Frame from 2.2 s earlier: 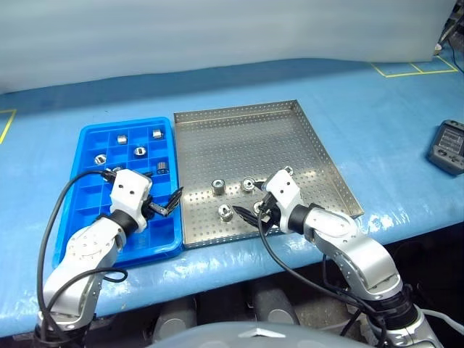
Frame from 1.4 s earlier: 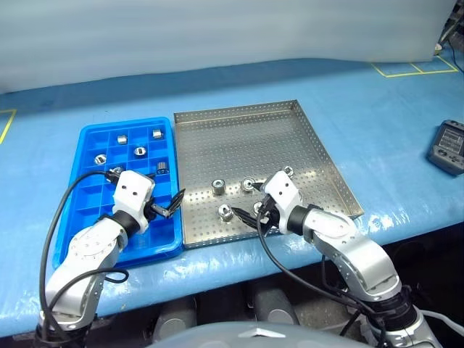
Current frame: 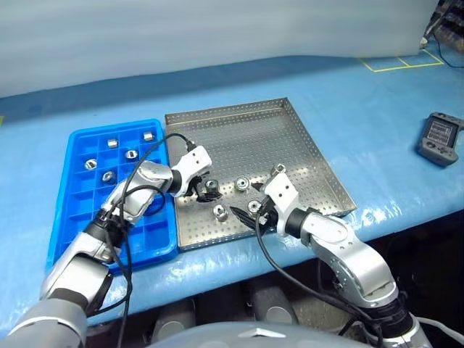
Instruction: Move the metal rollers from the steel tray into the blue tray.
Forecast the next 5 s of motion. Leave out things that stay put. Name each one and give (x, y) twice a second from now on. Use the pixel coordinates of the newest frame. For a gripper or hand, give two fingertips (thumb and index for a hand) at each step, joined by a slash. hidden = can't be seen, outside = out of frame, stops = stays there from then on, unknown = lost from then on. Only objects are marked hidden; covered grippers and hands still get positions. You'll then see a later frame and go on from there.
metal roller: (212, 187) (203, 172) (152, 150) (94, 153) hidden (92, 198) (84, 203) (83, 204) (85, 202) (88, 199) (92, 196)
metal roller: (220, 212) (220, 213) (224, 213) (228, 212) (228, 212) (225, 212) (221, 213) (214, 208) (188, 183) (162, 159) hidden
metal roller: (278, 171) (278, 171) (283, 173) (289, 175) (289, 174) (285, 173) (279, 172) (278, 171) (281, 172) (283, 173) (288, 174)
left gripper: (209, 174)/(222, 195) (200, 166)/(211, 177) (146, 146)/(162, 151) (87, 167)/(103, 165) (99, 175)/(124, 175) (154, 158)/(186, 170) (207, 181)/(223, 209) (210, 193)/(219, 221) (182, 173)/(195, 190) (154, 154)/(171, 158) (135, 155)/(159, 159)
right gripper: (230, 207)/(251, 184) (228, 206)/(249, 183) (220, 208)/(241, 184) (212, 212)/(231, 186) (217, 212)/(236, 186) (232, 210)/(252, 186) (242, 210)/(263, 188) (236, 211)/(257, 188) (225, 212)/(245, 188) (215, 213)/(233, 187) (215, 210)/(234, 184)

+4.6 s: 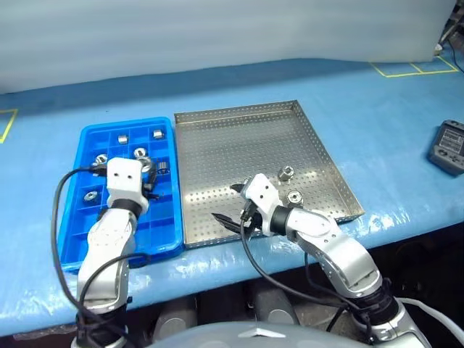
metal roller: (91, 197) (93, 196) (95, 194) (94, 196) (84, 203) (74, 211) (78, 207) (95, 195) (104, 190) hidden hidden
metal roller: (144, 165) hidden hidden hidden hidden (99, 231) hidden (126, 211) (126, 211) hidden hidden
metal roller: (249, 184) (250, 185) (252, 185) (251, 185) (243, 184) (235, 184) (188, 160) (118, 183) (95, 224) hidden hidden
metal roller: hidden hidden hidden (262, 209) (256, 207) (249, 206) hidden hidden hidden hidden hidden
metal roller: (286, 173) (288, 174) (291, 175) (289, 174) (280, 172) (271, 169) (274, 170) (289, 175) (297, 177) (295, 176) (286, 174)
metal roller: (294, 199) (297, 199) (299, 200) (298, 199) hidden hidden (287, 196) (298, 200) (304, 202) (303, 202) hidden
left gripper: (136, 161)/(154, 164) (134, 153)/(161, 158) (133, 145)/(167, 153) (154, 133)/(188, 146) (188, 152)/(212, 165) (222, 172)/(236, 185) (181, 155)/(197, 161) (110, 180)/(129, 180) (84, 217)/(109, 215) (107, 188)/(143, 189) (169, 167)/(202, 183)
right gripper: (211, 213)/(230, 186) (216, 209)/(236, 183) (221, 205)/(241, 181) (231, 198)/(252, 176) (234, 199)/(256, 177) (237, 199)/(261, 179) (222, 203)/(244, 180) (200, 213)/(217, 184) (190, 223)/(202, 191) (203, 210)/(219, 182) (229, 203)/(247, 185)

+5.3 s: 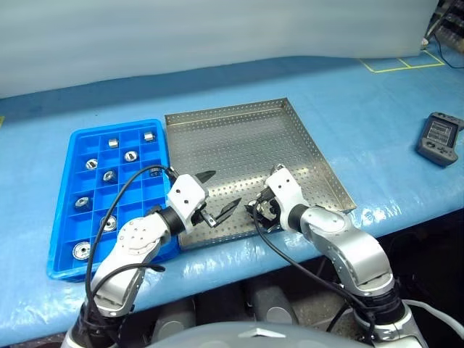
metal roller: (83, 204) (83, 204) (89, 199) (97, 193) (113, 184) (119, 181) (110, 186) (96, 195) (86, 202) stops
metal roller: (109, 223) (109, 223) (113, 220) (120, 215) (134, 207) (141, 203) hidden (119, 217) (111, 222) stops
metal roller: (82, 251) (82, 251) (87, 246) (91, 242) hidden hidden (103, 231) (92, 242) (84, 249) stops
metal roller: (254, 207) (255, 207) (237, 186) (207, 163) (160, 161) (164, 176) (157, 186) (145, 192) (138, 196) stops
metal roller: (278, 171) (278, 171) hidden hidden (307, 182) (312, 185) (305, 181) (295, 178) hidden (265, 172) (234, 173)
metal roller: hidden hidden hidden hidden (313, 209) (318, 212) (312, 208) (304, 203) hidden hidden hidden
left gripper: (216, 172)/(241, 198) (221, 194)/(243, 226) (193, 184)/(220, 208) (157, 177)/(192, 192) (122, 196)/(163, 204) (125, 195)/(167, 202) (146, 183)/(184, 196) (178, 179)/(209, 196) (196, 178)/(225, 200) (198, 180)/(227, 202) (198, 182)/(226, 203)
right gripper: (245, 206)/(262, 194) (247, 212)/(259, 199) (230, 191)/(241, 179) (201, 168)/(211, 156) (152, 167)/(165, 153) (159, 177)/(172, 164) (165, 169)/(181, 157) (223, 154)/(240, 146) (259, 163)/(279, 154) (269, 167)/(290, 161) (265, 167)/(287, 161)
human hand: outside outside outside outside outside outside outside outside (326, 149)/(317, 142) (271, 174)/(259, 166) (278, 191)/(265, 181)

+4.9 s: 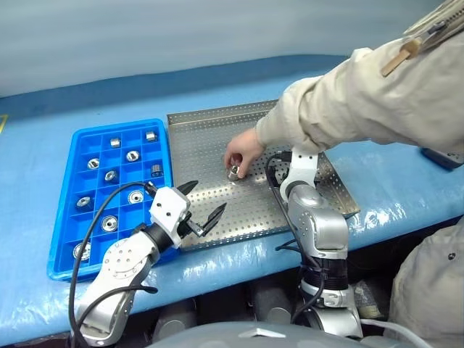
metal roller: (84, 203) (84, 203) (91, 199) (92, 197) (93, 196) (101, 191) (105, 189) (103, 190) (88, 200) (80, 207) (78, 208)
metal roller: (109, 223) (109, 223) (115, 220) (116, 218) (117, 218) (124, 213) (127, 211) (126, 212) (115, 221) (108, 226) (106, 228)
metal roller: (82, 251) (82, 251) (88, 246) (89, 244) (89, 244) (96, 237) (100, 234) (98, 237) (86, 248) (79, 255) (78, 257)
metal roller: (136, 197) (136, 197) (141, 194) (143, 193) (144, 193) (151, 190) (153, 189) (152, 189) (139, 195) (132, 199) (130, 200)
metal roller: (234, 173) (232, 174) (238, 173) (241, 174) (232, 173) (185, 179) (170, 200) (172, 206) hidden hidden hidden
metal roller: hidden hidden hidden hidden (298, 199) (305, 204) (307, 206) hidden hidden (283, 189) (268, 158)
left gripper: (198, 181)/(226, 203) (196, 183)/(225, 205) (195, 185)/(223, 205) (193, 187)/(222, 206) (189, 186)/(220, 205) (149, 202)/(185, 215) (145, 212)/(182, 223) (161, 200)/(195, 217) (188, 191)/(217, 211) (197, 190)/(224, 213) (198, 193)/(224, 215)
right gripper: (268, 167)/(289, 161) (256, 164)/(278, 159) (219, 162)/(241, 159) (229, 172)/(246, 168) (223, 175)/(239, 167) (174, 183)/(190, 174) (157, 205)/(174, 192) (183, 191)/(200, 175) (241, 179)/(260, 167) (274, 197)/(292, 185) (273, 199)/(294, 187)
human hand: (241, 175)/(227, 167) (428, 252)/(418, 236) (459, 312)/(457, 306) (449, 320)/(447, 310) (442, 318)/(439, 304) (446, 324)/(443, 312) (446, 323)/(443, 311) (442, 320)/(439, 309) (409, 277)/(404, 268) (307, 165)/(297, 156) (267, 162)/(262, 152)

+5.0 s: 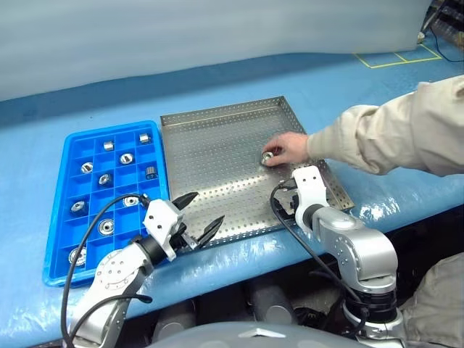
metal roller: (78, 208) (80, 207) (82, 204) (85, 203) (87, 201) (92, 197) (93, 196) (94, 196) (104, 190) (117, 181) hidden
metal roller: (106, 228) (108, 225) (109, 224) (111, 223) (113, 221) (117, 219) (119, 218) (120, 217) (128, 211) (139, 204) hidden
metal roller: (78, 257) (80, 254) (81, 252) (83, 251) (85, 249) (88, 245) (89, 244) (91, 243) (99, 235) (110, 226) hidden
metal roller: (130, 200) (132, 199) (135, 198) (137, 197) (138, 196) (142, 194) (143, 193) (145, 192) (150, 191) hidden hidden
metal roller: (268, 158) (268, 159) (271, 161) (232, 165) (216, 174) (219, 174) (217, 180) (211, 177) (172, 172) (153, 212) (146, 224)
left gripper: (198, 193)/(224, 215) (196, 194)/(223, 217) (194, 194)/(221, 215) (193, 194)/(221, 215) (192, 194)/(219, 215) (190, 196)/(218, 216) (188, 197)/(217, 216) (177, 199)/(208, 217) (136, 214)/(173, 224) (118, 228)/(159, 236) (120, 200)/(159, 210)
right gripper: (273, 199)/(294, 187) (265, 195)/(286, 184) (255, 163)/(277, 156) (252, 161)/(273, 155) (241, 158)/(262, 151) (211, 161)/(231, 154) (206, 179)/(222, 171) (203, 180)/(215, 171) (165, 179)/(178, 165) (154, 215)/(167, 201) (178, 202)/(195, 188)
human hand: (267, 162)/(262, 152) (425, 288)/(416, 273) (279, 156)/(261, 142) (240, 168)/(221, 159) (320, 151)/(311, 143) outside outside outside outside outside outside

